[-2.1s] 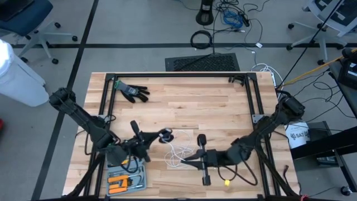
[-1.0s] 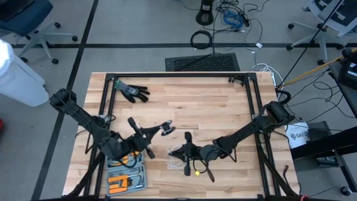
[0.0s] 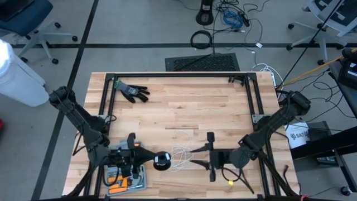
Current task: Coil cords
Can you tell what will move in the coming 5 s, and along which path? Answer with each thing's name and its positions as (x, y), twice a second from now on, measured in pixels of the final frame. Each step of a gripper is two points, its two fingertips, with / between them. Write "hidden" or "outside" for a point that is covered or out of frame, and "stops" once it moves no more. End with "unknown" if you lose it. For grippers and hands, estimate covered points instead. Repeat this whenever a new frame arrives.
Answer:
black spool: (162, 161) (165, 155) (165, 155) (165, 154) (165, 150) (165, 139) (168, 127) (168, 127) (167, 130) (167, 135) (172, 143)
robot's left gripper: (158, 156)/(158, 156) (160, 151)/(160, 151) (160, 151)/(160, 151) (161, 149)/(161, 149) (160, 149)/(160, 149) (158, 137)/(158, 137) (162, 123)/(162, 123) (162, 121)/(162, 121) (161, 126)/(161, 126) (160, 131)/(160, 131) (167, 143)/(167, 143)
robot's right gripper: (189, 160)/(189, 152) (172, 161)/(173, 153) (168, 161)/(168, 154) (166, 158)/(166, 158) (176, 153)/(176, 153) (191, 165)/(191, 165) (175, 161)/(175, 161) (167, 153)/(167, 153) (169, 149)/(169, 149) (187, 149)/(188, 142) (194, 153)/(194, 145)

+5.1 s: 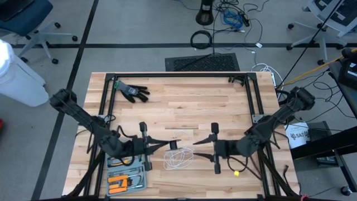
black spool: (173, 145) (176, 149) (178, 145) (178, 147) (178, 149) (178, 150) (178, 151) (178, 152) (178, 153) (179, 156) (181, 150)
robot's left gripper: (168, 143)/(168, 143) (172, 145)/(172, 145) (173, 144)/(173, 144) (174, 144)/(174, 144) (174, 146)/(174, 146) (174, 145)/(174, 145) (174, 147)/(174, 147) (174, 143)/(174, 143) (175, 148)/(175, 148) (176, 150)/(176, 150) (176, 147)/(176, 147)
robot's right gripper: (193, 152)/(192, 144) (186, 152)/(185, 144) (187, 150)/(187, 142) (189, 146)/(189, 138) (191, 146)/(190, 138) (192, 148)/(191, 141) (190, 148)/(189, 140) (186, 145)/(185, 138) (180, 151)/(179, 143) (181, 152)/(179, 144) (180, 145)/(179, 145)

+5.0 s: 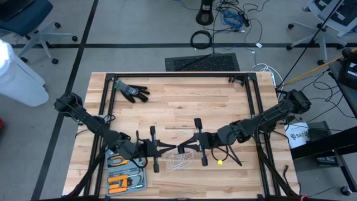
black spool: (181, 150) (181, 150) (186, 146) (204, 150) (202, 144) (201, 142) (201, 142) (201, 141) (200, 142) (199, 143) (195, 147)
white cord: (178, 156) (179, 156) (180, 156) (185, 155) (187, 154) (186, 154) (183, 154) (180, 155) (181, 154) (182, 154) (184, 154)
robot's left gripper: (176, 147)/(176, 147) (172, 146)/(173, 152) (170, 153)/(170, 159) (182, 155)/(183, 160) (201, 151)/(201, 156) (197, 153)/(198, 157) (180, 154)/(180, 154) (167, 156)/(167, 156) (163, 160)/(163, 163) (171, 154)/(172, 157) (182, 153)/(182, 156)
robot's right gripper: (180, 145)/(179, 145) (180, 145)/(180, 145) (186, 142)/(186, 142) (202, 146)/(202, 146) (201, 141)/(201, 141) (200, 138)/(200, 138) (200, 138)/(200, 138) (200, 137)/(200, 137) (200, 137)/(200, 137) (199, 138)/(199, 138) (194, 143)/(194, 143)

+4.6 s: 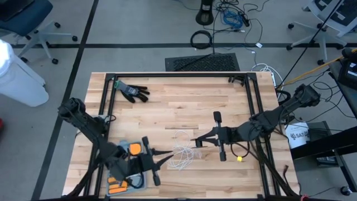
black spool: (199, 143) (194, 148) (192, 149) (191, 149) (191, 148) (190, 149) (185, 150) (176, 151) (170, 151) (164, 153) (160, 154)
white cord: (182, 154) (184, 155) (183, 155) (182, 155) (182, 155) (182, 155) (182, 155) (181, 155) (179, 155) (177, 156) (175, 156)
robot's left gripper: (173, 151)/(174, 154) (182, 155)/(183, 159) (182, 154)/(184, 161) (181, 147)/(184, 154) (186, 149)/(188, 156) (188, 151)/(188, 152) (185, 156)/(185, 157) (174, 157)/(174, 157) (166, 154)/(166, 154) (160, 159)/(160, 159) (157, 159)/(157, 159)
robot's right gripper: (197, 139)/(197, 139) (193, 144)/(193, 144) (191, 145)/(191, 145) (191, 145)/(191, 145) (190, 144)/(190, 144) (190, 144)/(190, 144) (192, 147)/(191, 142) (197, 153)/(196, 146) (182, 174)/(181, 164) (174, 171)/(172, 161) (172, 167)/(172, 162)

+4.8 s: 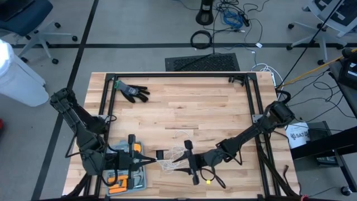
black spool: (160, 155) (160, 154) (161, 153) (166, 151) (168, 152) (167, 155) (167, 155) (167, 155) (165, 158) (164, 162) (164, 166)
robot's left gripper: (157, 159)/(157, 159) (157, 159)/(157, 159) (157, 158)/(157, 158) (164, 157)/(164, 157) (164, 157)/(164, 157) (163, 159)/(163, 159) (163, 159)/(163, 159) (163, 159)/(163, 159) (161, 161)/(161, 161) (159, 163)/(159, 163) (160, 168)/(160, 168)
robot's right gripper: (173, 169)/(173, 162) (171, 171)/(170, 166) (170, 171)/(168, 164) (170, 171)/(169, 164) (170, 168)/(170, 166) (173, 168)/(173, 165) (173, 167)/(172, 163) (173, 166)/(172, 164) (181, 165)/(181, 165) (202, 166)/(202, 166) (198, 161)/(198, 161)

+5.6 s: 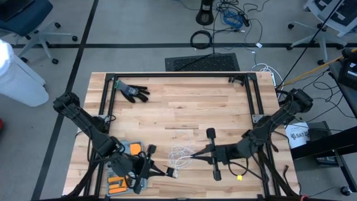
black spool: (170, 172) (172, 178) (180, 179) (182, 182) (179, 181) (174, 171) (173, 167) (171, 159) stops
robot's left gripper: (165, 174)/(165, 175) (167, 179)/(167, 180) (176, 182)/(176, 182) (177, 184)/(177, 184) (173, 181)/(173, 181) (168, 173)/(168, 173) (169, 167)/(168, 167) (167, 161)/(167, 161) stops
robot's right gripper: (190, 157)/(190, 157) (184, 150)/(184, 150) (183, 151)/(183, 151) (178, 156)/(178, 156) (182, 168)/(182, 168) (189, 175)/(189, 175) (191, 172)/(191, 172) (188, 166)/(188, 164) (184, 166)/(184, 162) (175, 169)/(175, 162) (176, 164)/(176, 161)

